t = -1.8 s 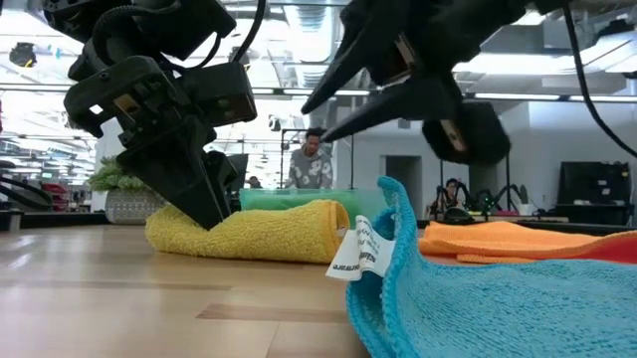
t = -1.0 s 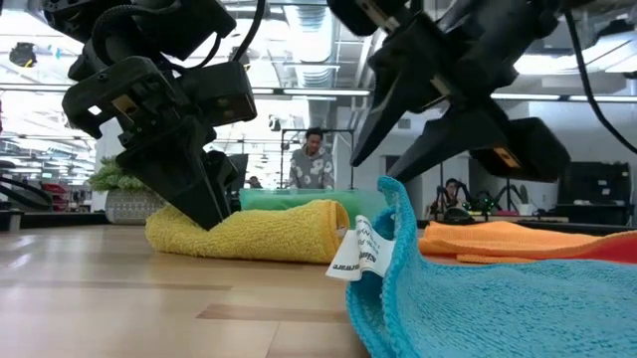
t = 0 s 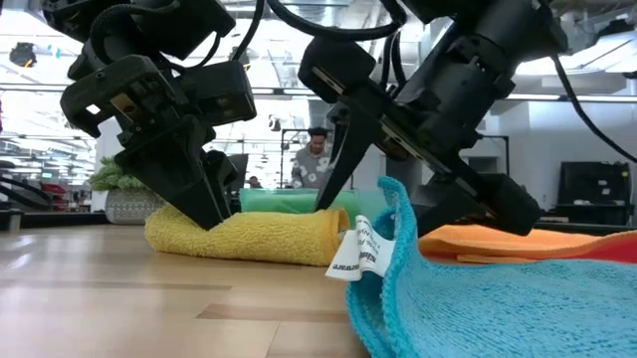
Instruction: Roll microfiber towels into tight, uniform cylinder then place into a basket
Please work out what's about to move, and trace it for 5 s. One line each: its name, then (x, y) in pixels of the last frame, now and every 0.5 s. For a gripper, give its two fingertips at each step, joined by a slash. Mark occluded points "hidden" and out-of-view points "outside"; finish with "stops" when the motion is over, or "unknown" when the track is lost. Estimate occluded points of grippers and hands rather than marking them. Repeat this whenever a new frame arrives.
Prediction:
yellow towel: (248, 235) (248, 233) (248, 225) (239, 191) (230, 157) (249, 141) (286, 137) (323, 133) (314, 137) (311, 180) (306, 197)
robot's left gripper: (232, 236)/(219, 229) (232, 235)/(220, 229) (233, 235)/(222, 227) (223, 192)/(213, 183) (197, 105)/(191, 87) (195, 82)/(193, 68) (209, 86)/(212, 76) (229, 76)/(238, 68) (221, 82)/(230, 76) (217, 85)/(227, 80) (217, 85)/(227, 80)
robot's right gripper: (318, 229)/(378, 271) (285, 229)/(341, 274) (286, 249)/(307, 268) (290, 243)/(295, 248) (279, 180)/(283, 186) (288, 88)/(291, 93) (312, 105)/(314, 108) (344, 123)/(346, 126) (332, 124)/(333, 126) (324, 166)/(325, 169) (318, 189)/(319, 192)

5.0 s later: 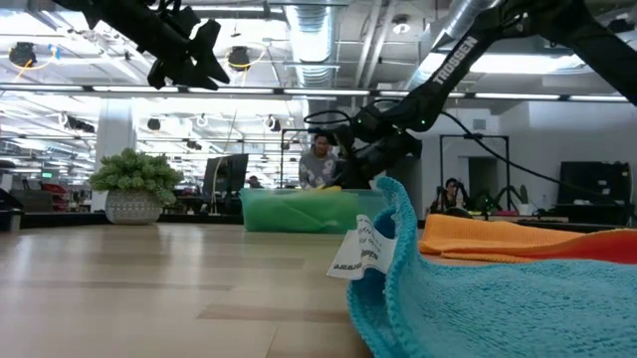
robot's right gripper: (318, 189)/(319, 192) (317, 185)/(321, 192) (316, 176)/(328, 195) (318, 162)/(329, 179) (331, 175)/(342, 187) (323, 176)/(332, 186) (323, 177)/(339, 191) (326, 161)/(343, 180) (373, 124)/(392, 137) (378, 135)/(392, 152) (369, 189)/(388, 202)

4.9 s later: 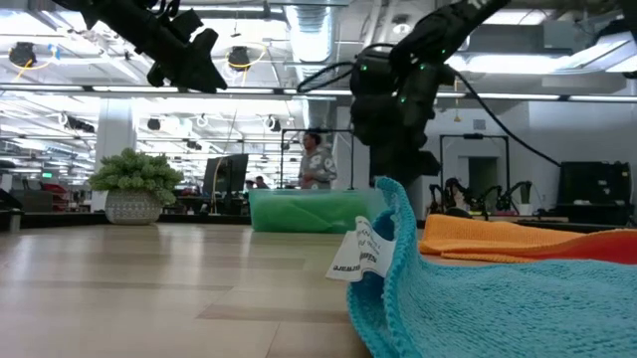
orange towel: (532, 245) (532, 245) (532, 245) (532, 245) (532, 245) (523, 245) (476, 245) (429, 245) (410, 246) stops
robot's left gripper: (215, 89)/(224, 86) (218, 97)/(227, 94) (234, 106)/(241, 101) (265, 143)/(267, 140) (281, 193)/(282, 193) (284, 210)/(287, 213) (284, 210)/(288, 212) (273, 153)/(276, 152) (258, 100)/(258, 91) (309, 118)/(308, 109) (347, 167)/(343, 161)
robot's right gripper: (370, 183)/(388, 197) (367, 191)/(389, 201) (408, 156)/(426, 164) (444, 172)/(465, 181) (450, 175)/(472, 185) (455, 203)/(479, 211) (448, 233)/(480, 237) (378, 227)/(413, 245) (322, 145)/(352, 180) (356, 46)/(379, 81) (362, 34)/(383, 69)

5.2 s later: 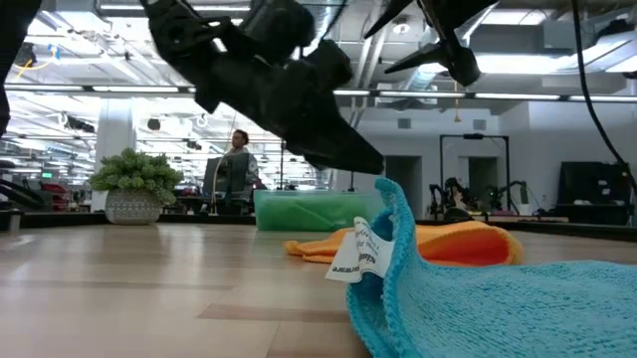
orange towel: (410, 246) (410, 244) (411, 240) (410, 237) (335, 239) (224, 245) (164, 248) stops
robot's left gripper: (380, 167)/(379, 160) (391, 235)/(396, 232) (363, 268)/(372, 261) (348, 283)/(367, 277) (313, 288)/(340, 280) (194, 252)/(214, 258) (200, 175)/(215, 176) (165, 78)/(164, 70) (112, 72)/(110, 63) (78, 112)/(60, 101) (94, 115)/(77, 104)
robot's right gripper: (363, 35)/(384, 70) (376, 59)/(400, 90) (384, 69)/(409, 99) (402, 89)/(427, 114) (430, 111)/(453, 129) (439, 116)/(458, 131) (421, 96)/(436, 116) outside/(366, 24) outside outside/(250, 24) (236, 149)/(239, 151)

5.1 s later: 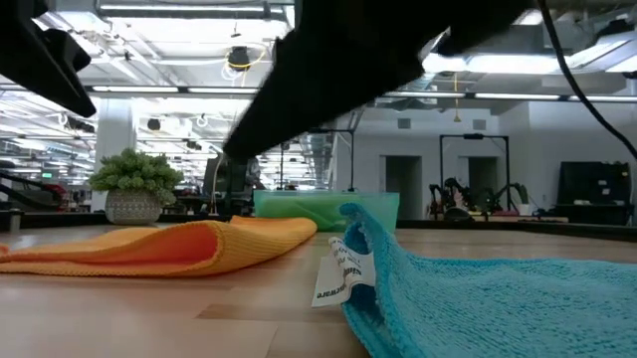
orange towel: (164, 248) (163, 249) (162, 250) (159, 244) (156, 233) (157, 228) (162, 228) (169, 233) (178, 238) (183, 234) (183, 235)
robot's left gripper: (93, 116)/(76, 105) (96, 115)/(79, 104) (99, 113)/(84, 103) (99, 113)/(84, 103) (93, 116)/(77, 105) (93, 128)/(76, 120) (111, 130)/(85, 117) (169, 192)/(145, 189) (173, 258)/(151, 264) (165, 263)/(142, 269) (167, 265)/(144, 270)
robot's right gripper: (232, 159)/(235, 157) (226, 235)/(224, 208) (208, 263)/(209, 229) (210, 281)/(217, 257) (223, 264)/(225, 264) (211, 187)/(215, 189) (248, 225)/(252, 227) (249, 224)/(252, 226) (245, 222)/(257, 230) (309, 157)/(318, 164) (337, 40)/(339, 49)

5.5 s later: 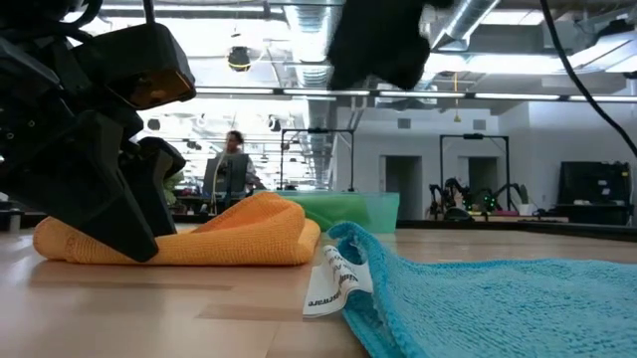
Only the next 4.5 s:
orange towel: (183, 237) (182, 237) (182, 237) (178, 234) (174, 230) (177, 232) (188, 237) (206, 238) (214, 235) (214, 237)
robot's left gripper: (166, 264)/(143, 270) (165, 265)/(141, 270) (165, 265)/(141, 270) (159, 257)/(135, 261) (146, 192)/(122, 189) (122, 161)/(82, 155) (136, 226)/(93, 231) (157, 256)/(118, 258) (159, 258)/(122, 259) (161, 261)/(126, 259)
robot's right gripper: (326, 58)/(329, 91) (282, 169)/(271, 173) (281, 252)/(278, 238) (269, 266)/(273, 259) (254, 255)/(257, 256) (236, 228)/(238, 229) (221, 222)/(225, 227) (210, 215)/(231, 235) (298, 151)/(311, 165) (312, 72)/(313, 87)

